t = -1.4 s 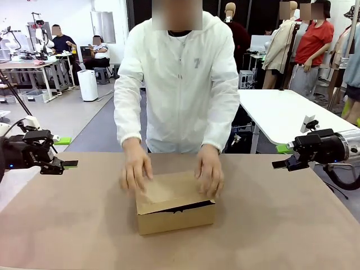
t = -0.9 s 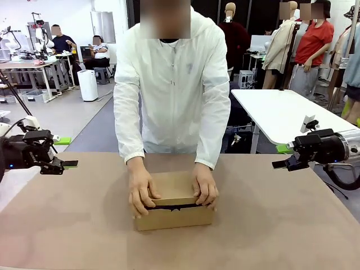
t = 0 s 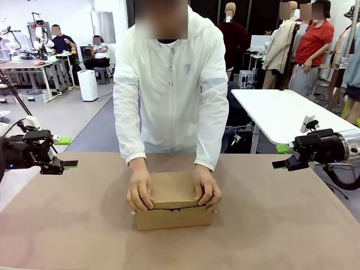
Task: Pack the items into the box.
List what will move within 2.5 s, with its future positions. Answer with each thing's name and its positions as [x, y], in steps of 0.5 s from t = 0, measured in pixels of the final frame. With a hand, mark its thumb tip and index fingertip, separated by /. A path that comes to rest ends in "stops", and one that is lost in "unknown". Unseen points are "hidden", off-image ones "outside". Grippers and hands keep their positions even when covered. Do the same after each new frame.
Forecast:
hand on the left: [153, 201]/[152, 208] [151, 204]/[148, 209] [147, 202]/[142, 207] [148, 159]/[142, 164] outside outside
hand on the right: [195, 200]/[199, 205] [199, 202]/[202, 211] [204, 198]/[209, 211] [203, 162]/[208, 170] outside outside

